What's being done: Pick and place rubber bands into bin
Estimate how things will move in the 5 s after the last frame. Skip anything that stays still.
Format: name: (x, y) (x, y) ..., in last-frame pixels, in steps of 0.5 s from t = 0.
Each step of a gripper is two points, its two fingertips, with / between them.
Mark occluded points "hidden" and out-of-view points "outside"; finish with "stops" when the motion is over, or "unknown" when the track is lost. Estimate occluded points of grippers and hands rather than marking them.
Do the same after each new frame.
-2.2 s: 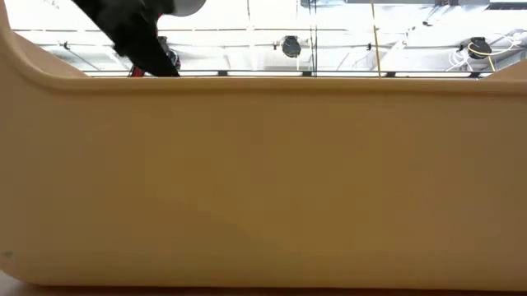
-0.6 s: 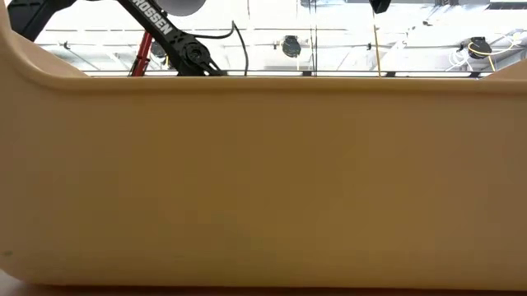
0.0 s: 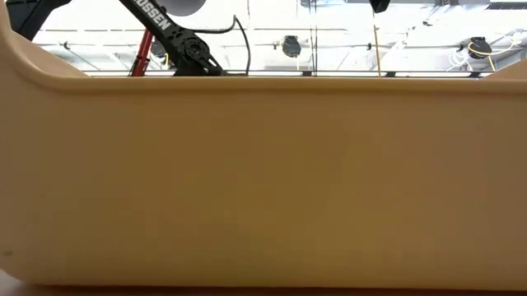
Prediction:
thin black rubber band: hidden hidden hidden hidden hidden (258, 57) (282, 75) hidden hidden hidden hidden
left gripper: (206, 176)/(212, 176) (200, 131)/(205, 131) outside outside outside (255, 56)/(263, 52) (249, 110)/(260, 107) outside outside outside outside
right gripper: outside outside outside outside (343, 7)/(339, 2) (349, 18)/(344, 13) (352, 23)/(348, 18) (352, 16)/(348, 11) (350, 13)/(346, 8) (355, 62)/(361, 60) (383, 132)/(409, 133)

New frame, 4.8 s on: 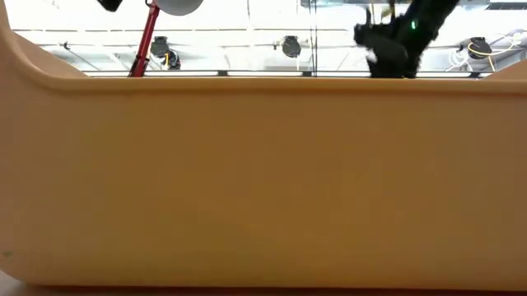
tan plastic bin: (270, 181) (270, 181) (270, 181) (270, 181) (270, 181) (270, 181) (270, 181) (270, 181) (270, 181) (272, 181) (282, 181)
tan rubber band: hidden hidden hidden hidden hidden (355, 16) hidden (361, 30) (390, 73) (408, 96) (410, 100)
right gripper: (371, 119)/(390, 120) (398, 146)/(430, 148) (419, 170)/(444, 172) (429, 177)/(440, 178) (396, 127)/(402, 129) outside outside outside (352, 111)/(362, 112) (349, 125)/(360, 126) (343, 132)/(358, 134)

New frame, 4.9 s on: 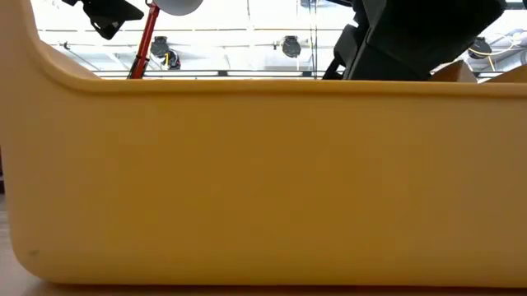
left gripper: (140, 19)/(144, 14) (140, 19)/(144, 14) (139, 21)/(143, 16) (139, 21)/(143, 16) (138, 22)/(142, 17) (138, 22)/(142, 17) (144, 2)/(149, 0) outside (207, 40)/(212, 36) (216, 94)/(228, 91) (225, 147)/(244, 146)
right gripper: (346, 133)/(357, 135) (323, 123)/(362, 125) (301, 13)/(307, 9) (277, 78)/(284, 74) (311, 123)/(323, 125) (288, 100)/(300, 102) outside outside outside outside (349, 1)/(346, 0)

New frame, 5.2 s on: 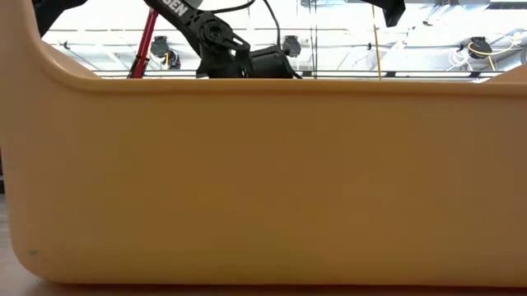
wide black rubber band: hidden hidden hidden hidden (246, 13) (266, 14) (287, 13) (302, 12) (318, 13) (328, 13) hidden
left gripper: (229, 169)/(250, 169) (233, 160)/(248, 160) (237, 151)/(246, 151) outside outside outside outside outside outside outside outside
right gripper: (349, 1)/(346, 0) (349, 1)/(346, 0) (349, 1)/(346, 0) (344, 1)/(341, 0) (337, 0)/(333, 0) (320, 0)/(320, 0) (316, 0)/(320, 0) outside outside outside outside

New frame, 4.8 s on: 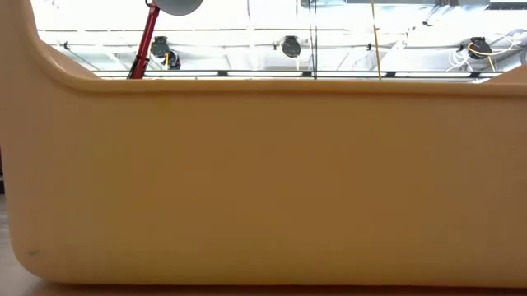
wide black rubber band: hidden (324, 44) (318, 53) (308, 62) (276, 70) (211, 80) (232, 79) stops
left gripper: outside outside outside outside outside outside outside outside (259, 136)/(290, 133) (255, 163)/(285, 163) (268, 174)/(295, 174)
right gripper: outside outside (315, 72)/(323, 74) (307, 90)/(317, 92) (296, 95)/(323, 97) outside outside outside outside outside outside

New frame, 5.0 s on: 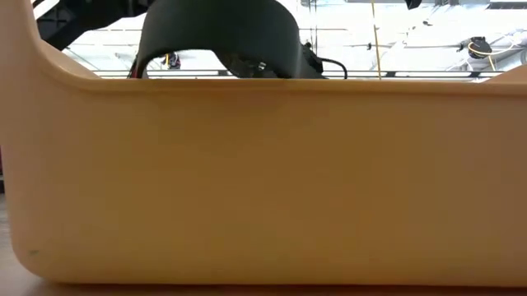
wide black rubber band: (234, 79) (234, 79) (234, 79) (234, 79) (234, 79) (234, 79) (230, 82) (221, 88) (211, 95) (208, 100) (212, 102)
left gripper: (268, 174)/(295, 174) (267, 177)/(284, 177) (265, 180)/(274, 180) (270, 155)/(276, 154) (275, 122)/(282, 121) (278, 103)/(285, 101) outside outside outside (264, 121)/(288, 117) (221, 111)/(263, 105)

